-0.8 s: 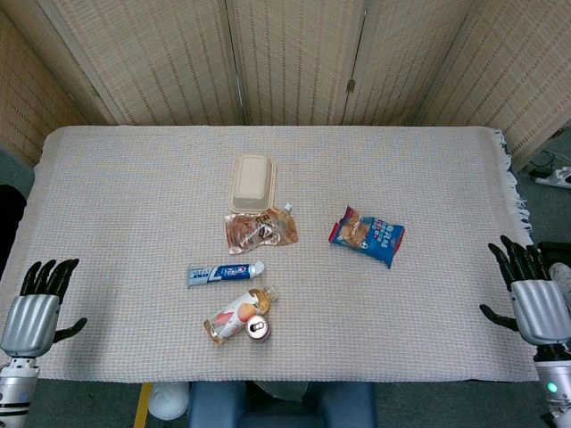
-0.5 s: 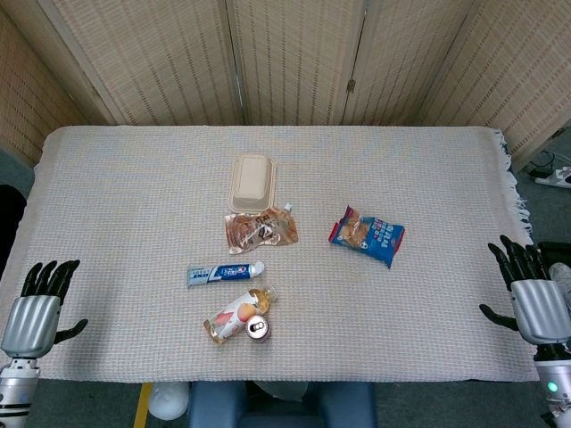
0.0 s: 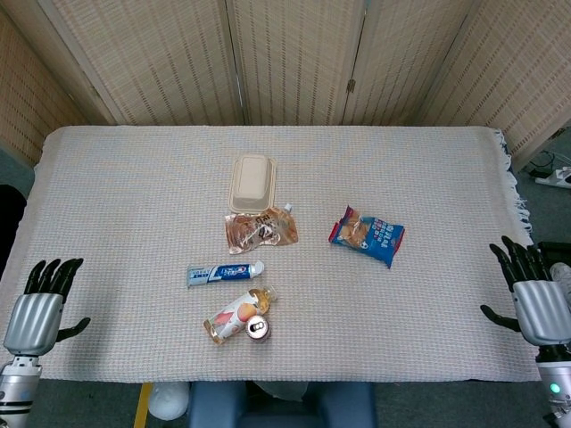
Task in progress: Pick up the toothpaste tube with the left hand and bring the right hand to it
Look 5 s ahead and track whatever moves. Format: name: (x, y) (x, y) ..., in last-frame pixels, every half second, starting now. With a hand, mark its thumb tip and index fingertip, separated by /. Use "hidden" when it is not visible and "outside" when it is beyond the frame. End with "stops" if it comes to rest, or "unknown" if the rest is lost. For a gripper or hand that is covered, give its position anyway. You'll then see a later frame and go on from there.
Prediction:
blue and white toothpaste tube: (225, 273) (225, 273) (225, 273) (225, 273) (226, 273) (224, 271) (224, 269) (226, 264) (237, 265) (254, 269) (261, 272)
left robot hand: (89, 318)/(82, 259) (135, 300)/(141, 248) (178, 284)/(194, 239) (206, 282)/(224, 238) (215, 283)/(231, 239) (217, 280)/(226, 255) (219, 276)/(226, 261) (220, 271)/(224, 258) (230, 272)/(234, 259) (247, 276)/(250, 263) (254, 279)/(256, 265)
right robot hand: (482, 306)/(490, 244) (484, 305)/(493, 244) (487, 305)/(497, 243) (488, 305)/(499, 243) (491, 307)/(502, 244) (490, 306)/(502, 244) (491, 306)/(503, 244) (484, 304)/(493, 241) (423, 300)/(410, 239) (349, 303)/(320, 261) (328, 304)/(297, 267)

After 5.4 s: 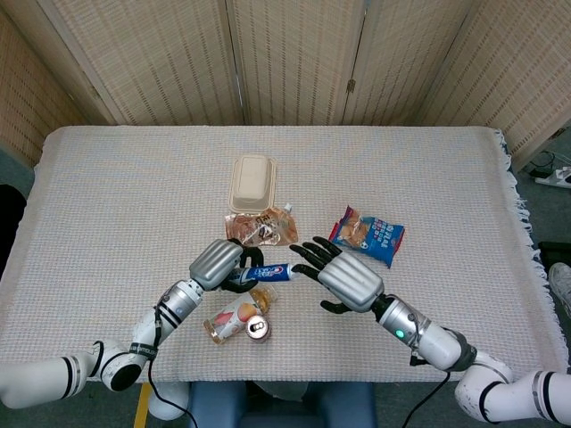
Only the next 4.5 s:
blue and white toothpaste tube: (263, 273) (262, 272) (260, 270) (267, 272) (271, 272) (271, 272) (270, 270) (267, 267) (251, 263) (224, 263)
left robot hand: (257, 281)/(260, 267) (255, 280)/(257, 266) (254, 279)/(255, 264) (261, 282)/(262, 267) (266, 282)/(267, 267) (268, 281)/(268, 265) (267, 280)/(267, 264) (264, 277)/(264, 261) (248, 272)/(249, 257) (220, 269)/(223, 256)
right robot hand: (321, 303)/(292, 268) (329, 301)/(303, 264) (326, 301)/(301, 256) (298, 314)/(283, 243) (288, 305)/(272, 236) (279, 297)/(264, 228) (275, 294)/(260, 224) (285, 294)/(268, 222) (309, 285)/(297, 210) (339, 273)/(335, 196)

